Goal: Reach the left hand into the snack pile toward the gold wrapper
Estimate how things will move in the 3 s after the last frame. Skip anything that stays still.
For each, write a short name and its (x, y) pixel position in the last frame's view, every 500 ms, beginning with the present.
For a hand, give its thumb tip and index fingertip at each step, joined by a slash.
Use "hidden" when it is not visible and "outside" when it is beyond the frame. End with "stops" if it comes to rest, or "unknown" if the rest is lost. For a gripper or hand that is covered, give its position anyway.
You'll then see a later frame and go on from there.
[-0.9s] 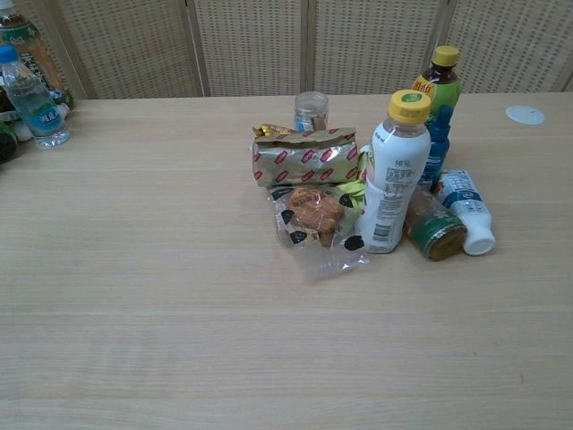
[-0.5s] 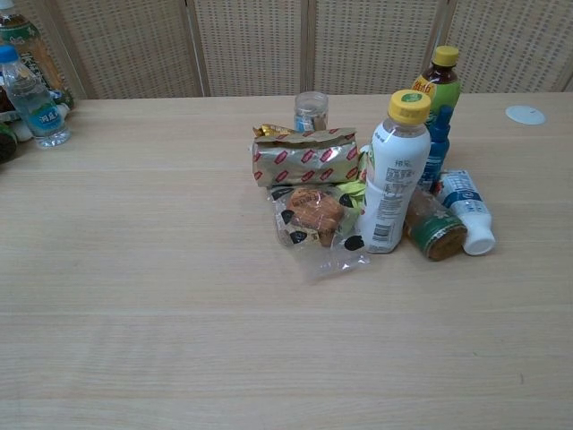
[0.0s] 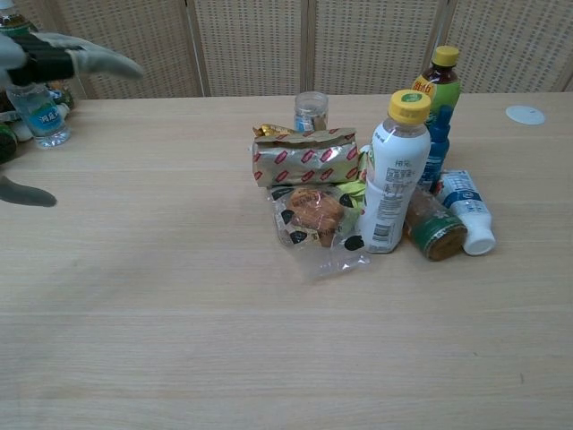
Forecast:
bun in clear wrapper: (317, 228) (317, 228) (317, 228) (316, 229) (315, 228) (312, 160) (279, 43)
silver snack pack with red logos: (305, 158) (305, 158) (306, 158) (299, 161) (279, 172) (272, 183) (284, 198)
left robot hand: (56, 202)/(142, 73) (167, 232)/(250, 137) (252, 251)/(327, 178) (280, 252)/(339, 189) (283, 246)/(331, 196) (276, 183)/(328, 130) (238, 74)/(292, 16)

